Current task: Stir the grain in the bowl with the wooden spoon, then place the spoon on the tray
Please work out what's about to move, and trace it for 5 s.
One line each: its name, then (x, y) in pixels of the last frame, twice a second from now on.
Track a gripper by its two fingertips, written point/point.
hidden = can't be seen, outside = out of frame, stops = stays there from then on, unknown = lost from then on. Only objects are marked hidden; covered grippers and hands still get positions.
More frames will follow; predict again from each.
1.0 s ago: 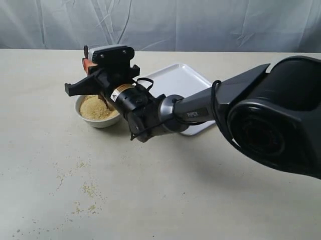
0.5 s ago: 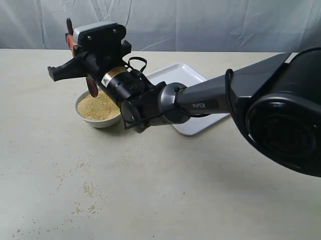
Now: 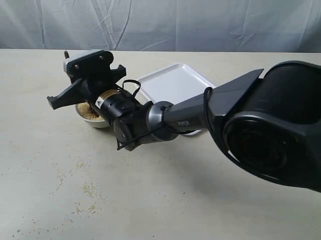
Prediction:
wooden spoon: (81, 87) (98, 69) (93, 79) (95, 73) (159, 77) (191, 88) (191, 99) (189, 104) stops
robot's right gripper: (70, 67)/(73, 66) (81, 43)/(85, 42) (84, 60)/(88, 59) (73, 44)/(77, 43) (128, 35)/(132, 34) (177, 73)/(180, 72) (169, 85)/(185, 79) (277, 97)/(278, 97) outside outside outside

